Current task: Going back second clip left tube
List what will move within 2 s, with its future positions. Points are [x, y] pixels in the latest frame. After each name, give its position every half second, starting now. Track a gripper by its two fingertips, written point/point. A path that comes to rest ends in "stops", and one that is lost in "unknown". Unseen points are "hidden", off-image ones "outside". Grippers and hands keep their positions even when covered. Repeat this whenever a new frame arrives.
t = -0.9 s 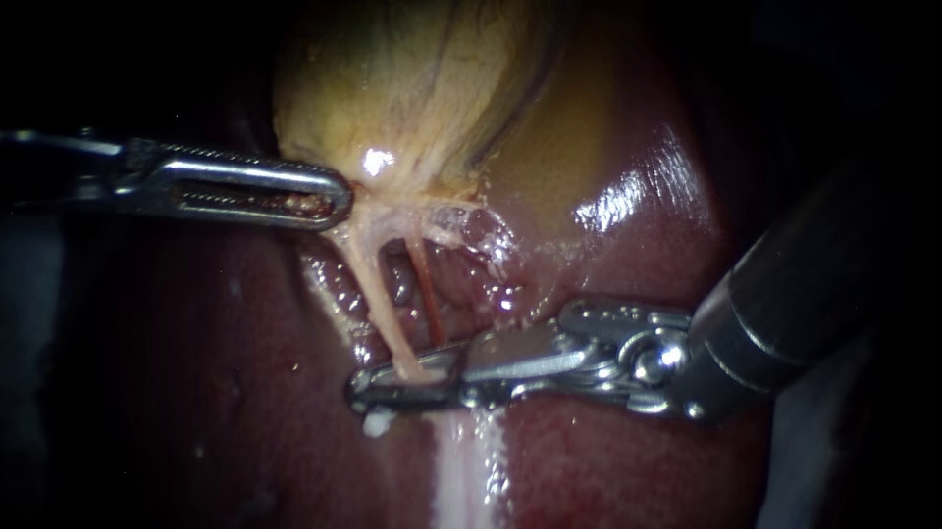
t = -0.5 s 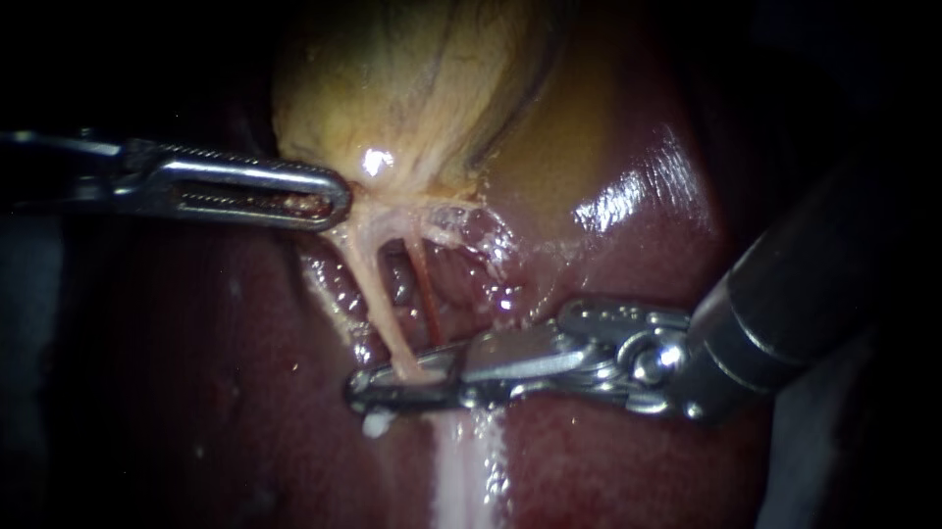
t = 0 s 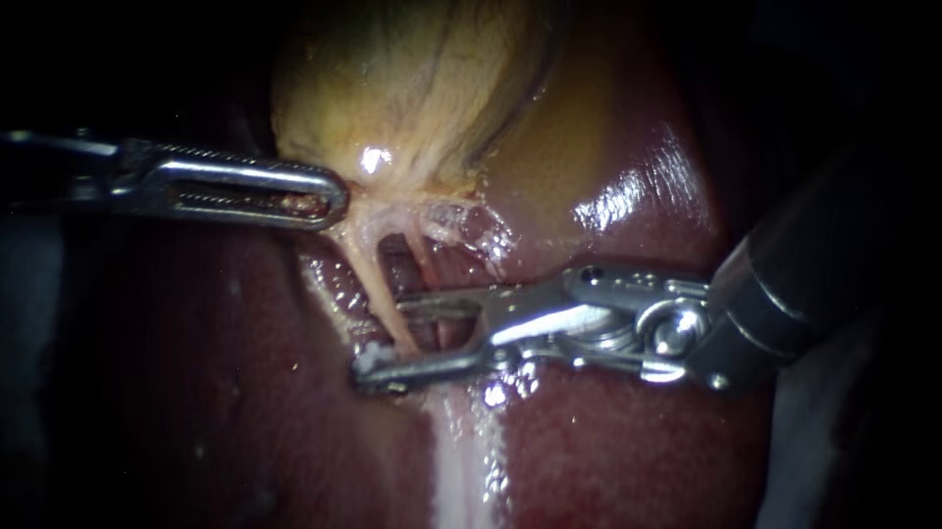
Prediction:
white surgical clip: [400, 369] [399, 369] [403, 372] [413, 378] [422, 385]
left gripper: [346, 193]/[341, 209] [344, 193]/[340, 209] [356, 194]/[352, 210] [389, 199]/[384, 215] [422, 204]/[417, 219]
right gripper: [369, 304]/[358, 382] [450, 280]/[447, 366] [510, 264]/[512, 355] [538, 258]/[542, 353] [565, 253]/[571, 351]

